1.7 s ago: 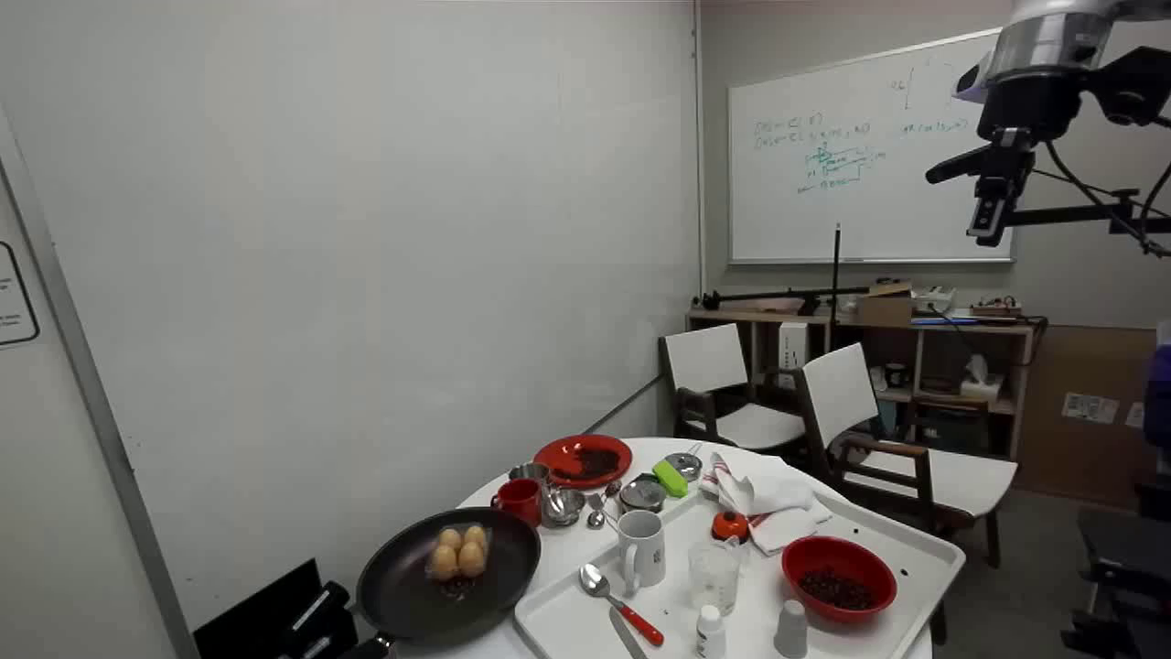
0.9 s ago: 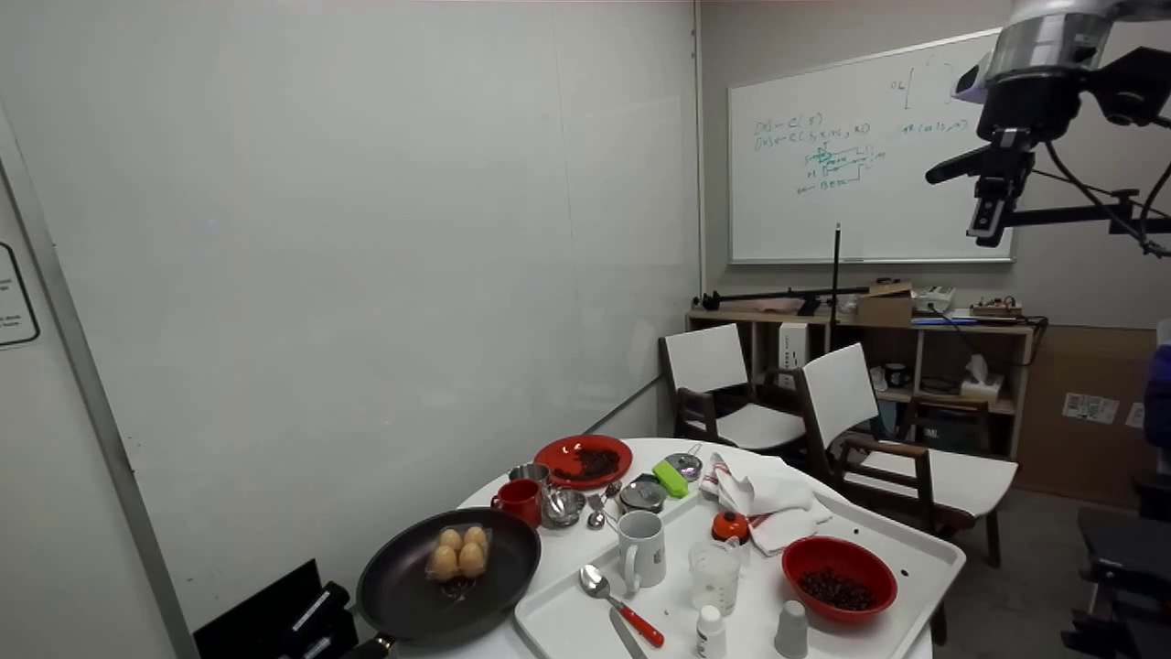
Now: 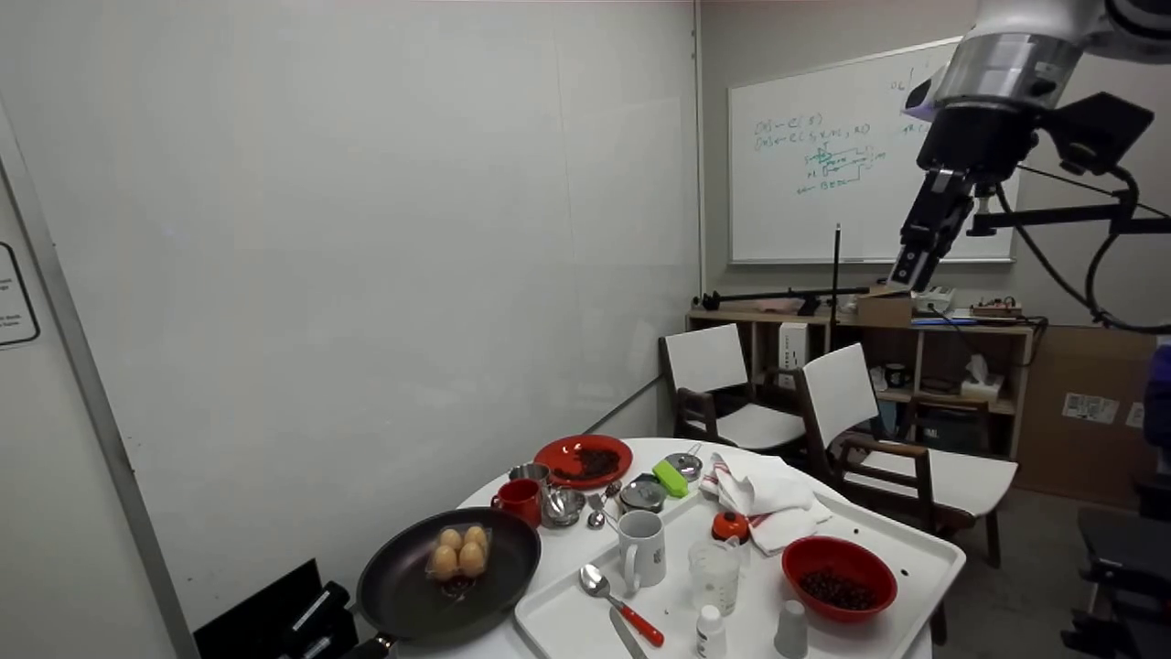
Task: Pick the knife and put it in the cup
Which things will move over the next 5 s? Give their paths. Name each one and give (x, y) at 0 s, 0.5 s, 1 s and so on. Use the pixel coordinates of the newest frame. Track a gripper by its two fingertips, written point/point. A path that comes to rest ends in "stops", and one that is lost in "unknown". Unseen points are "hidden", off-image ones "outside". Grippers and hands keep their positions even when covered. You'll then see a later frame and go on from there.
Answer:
gripper: (913, 290)/(899, 290) (852, 365)/(835, 395) (814, 395)/(795, 437) (813, 397)/(794, 439) (760, 467)/(742, 519) (697, 524)/(668, 579) (684, 599)/(648, 655) (705, 616)/outside (715, 652)/outside (709, 649)/outside outside

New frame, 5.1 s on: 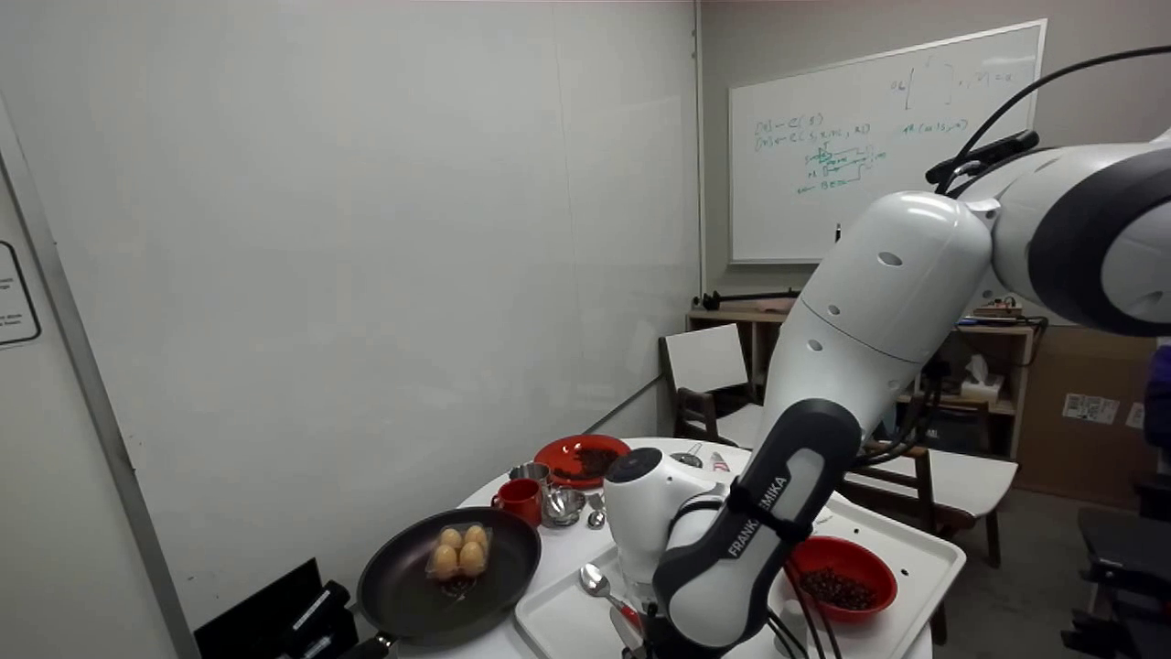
red-handled knife: (640, 655) (642, 654) hidden hidden hidden (633, 657) (631, 657) (627, 653) (626, 638) (630, 605) (636, 580)
red-handled spoon: (620, 604) (620, 604) (634, 596) (644, 589) stops
gripper: outside outside outside outside outside outside outside outside outside (650, 631)/(638, 637) (649, 585)/(638, 590)

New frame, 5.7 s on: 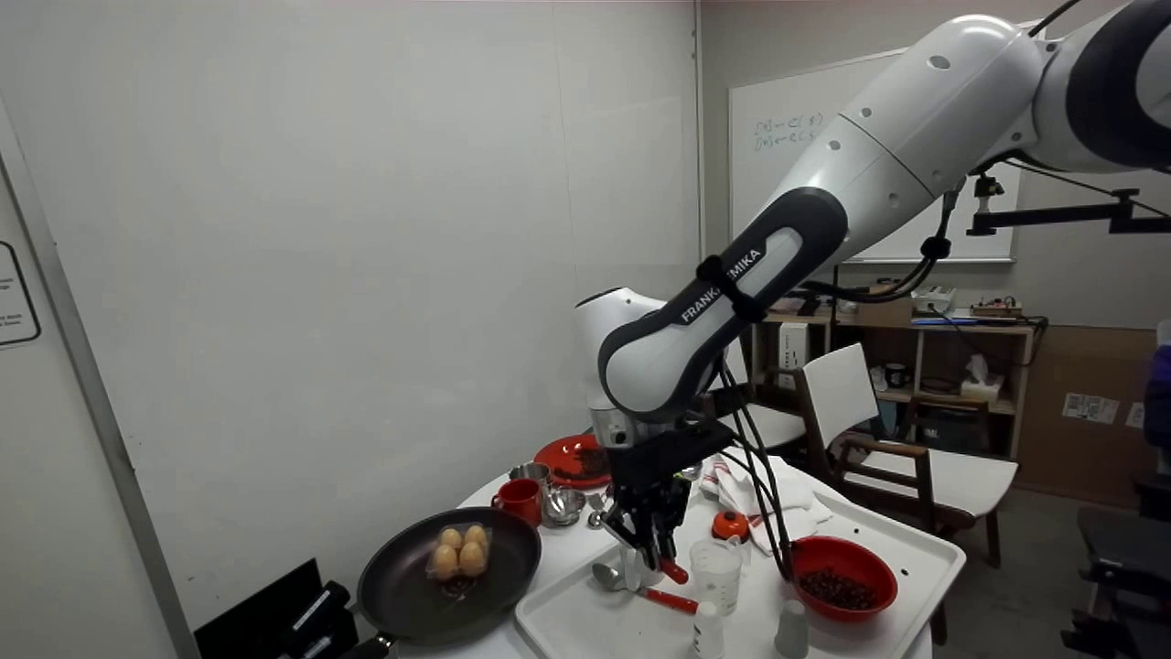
red-handled knife: (644, 549) (642, 498) (649, 481) (657, 493) (654, 516) (654, 515) (654, 517) (657, 518) (660, 520) (658, 515) (655, 508)
gripper: (668, 565)/(657, 571) (664, 507)/(653, 511) (673, 489)/(662, 491) (677, 498)/(666, 500) (676, 527)/(666, 531) (678, 530)/(667, 534) (678, 533)/(667, 536) (683, 525)/(672, 528) (689, 533)/(678, 536) (678, 530)/(666, 532) (674, 523)/(662, 524)

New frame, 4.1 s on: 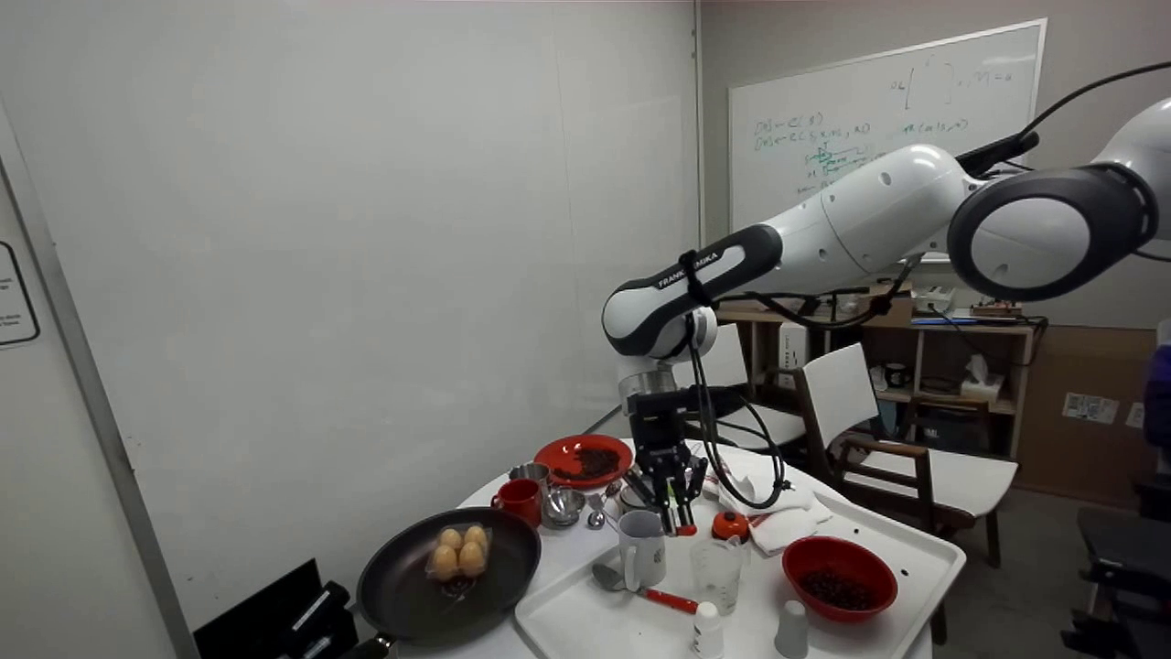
red-handled knife: (661, 520) (658, 513) (655, 508) (651, 512) (648, 517) (644, 520) stops
gripper: (688, 535)/(676, 537) (675, 527)/(664, 528) (673, 525)/(662, 525) (670, 530)/(658, 530) (666, 534)/(654, 534) (654, 533)/(642, 532) (648, 531)/(636, 529) stops

